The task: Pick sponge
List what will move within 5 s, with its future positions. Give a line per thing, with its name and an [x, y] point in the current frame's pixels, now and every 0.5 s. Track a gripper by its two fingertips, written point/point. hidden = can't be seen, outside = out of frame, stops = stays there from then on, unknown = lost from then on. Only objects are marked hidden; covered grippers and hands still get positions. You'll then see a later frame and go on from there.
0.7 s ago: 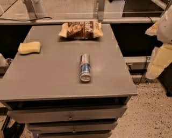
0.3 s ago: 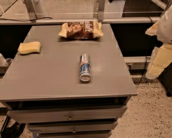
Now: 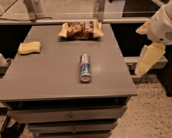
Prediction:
robot gripper: [138, 74]/[137, 32] [103, 62]/[103, 24] [71, 55]/[76, 19] [68, 54]/[74, 19] [55, 54]/[60, 20] [36, 54]/[42, 25] [24, 55]/[30, 28] [23, 56]/[29, 32] [24, 55]/[28, 37] [25, 53]/[27, 42] [25, 52]/[27, 42]

